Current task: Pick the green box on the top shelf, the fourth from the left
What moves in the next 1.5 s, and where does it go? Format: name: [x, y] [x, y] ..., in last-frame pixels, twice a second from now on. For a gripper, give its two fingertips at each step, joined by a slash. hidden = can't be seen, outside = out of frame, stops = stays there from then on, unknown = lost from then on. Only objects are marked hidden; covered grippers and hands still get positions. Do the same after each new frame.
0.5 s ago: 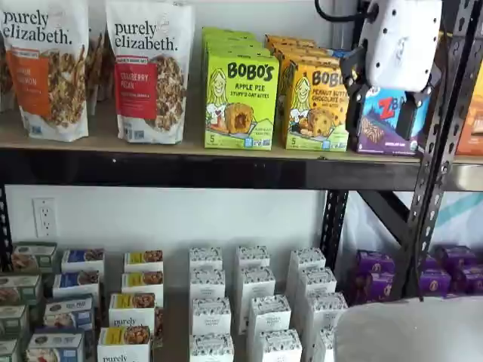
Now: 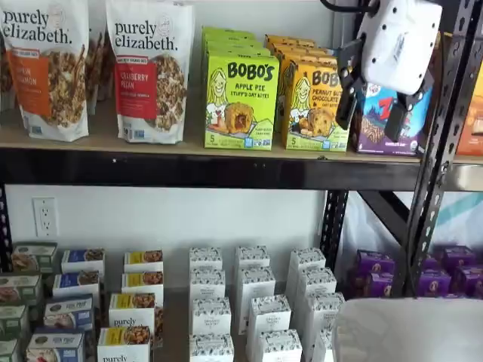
white gripper with black fingers: [342, 128]/[392, 140] [328, 125]/[377, 137] [308, 113]/[357, 123] [288, 99]/[336, 107]

